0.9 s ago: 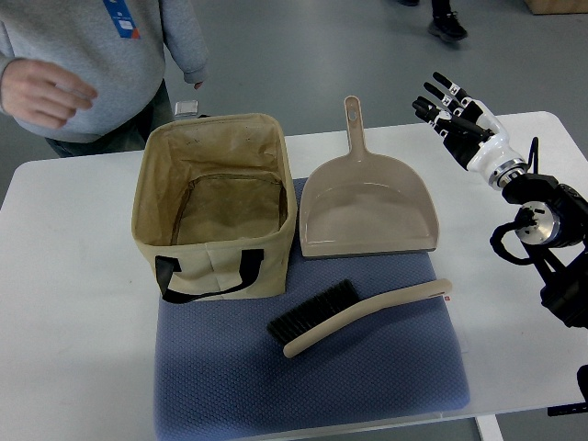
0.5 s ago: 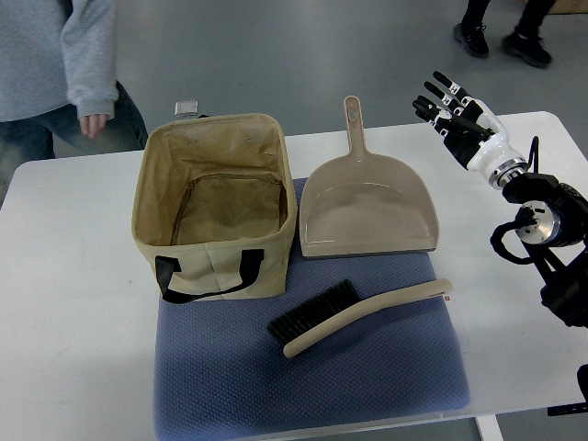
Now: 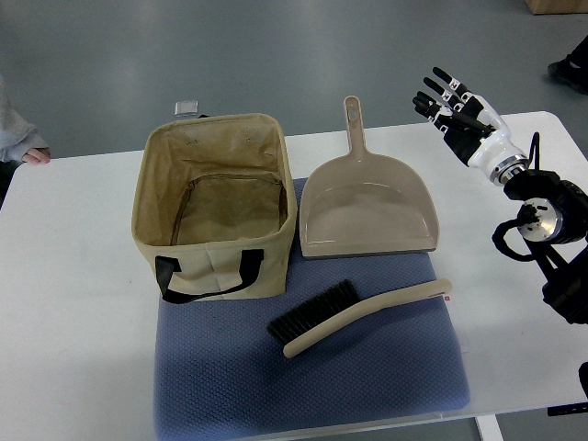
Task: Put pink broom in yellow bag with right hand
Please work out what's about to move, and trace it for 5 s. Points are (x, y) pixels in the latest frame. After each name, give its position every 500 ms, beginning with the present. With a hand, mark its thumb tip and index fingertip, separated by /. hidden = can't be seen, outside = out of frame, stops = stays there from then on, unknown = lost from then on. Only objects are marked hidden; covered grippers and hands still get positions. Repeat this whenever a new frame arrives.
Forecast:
pink hand broom with black bristles: (351, 314) (351, 314) (351, 314) (351, 314) (351, 314) (351, 314) (351, 314) (351, 314) (351, 314) (350, 311) (359, 271)
black and white robot hand: (415, 108)/(434, 69) (413, 108)/(430, 69) (406, 107)/(422, 66) (399, 106)/(415, 63) (389, 174)/(374, 114) (385, 267)/(340, 204) (383, 304)/(335, 248) (393, 312)/(354, 277) (398, 314)/(366, 293) (393, 304)/(372, 288) (403, 258)/(388, 243)

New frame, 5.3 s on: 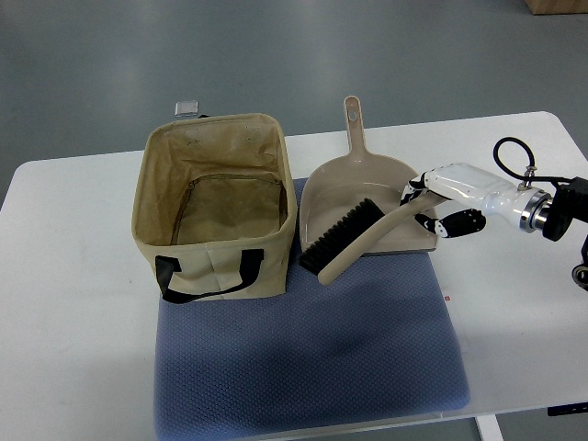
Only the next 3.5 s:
pink hand broom with black bristles: (367, 233) (366, 142) (327, 108) (270, 159) (260, 192) (238, 200) stops
black and white robot hand: (416, 217)/(402, 202) (420, 120)/(406, 105) (382, 81)/(366, 65) (314, 117)/(285, 89) (321, 125)/(284, 65) (363, 108)/(350, 27) (395, 113)/(405, 54) (414, 117)/(438, 71)

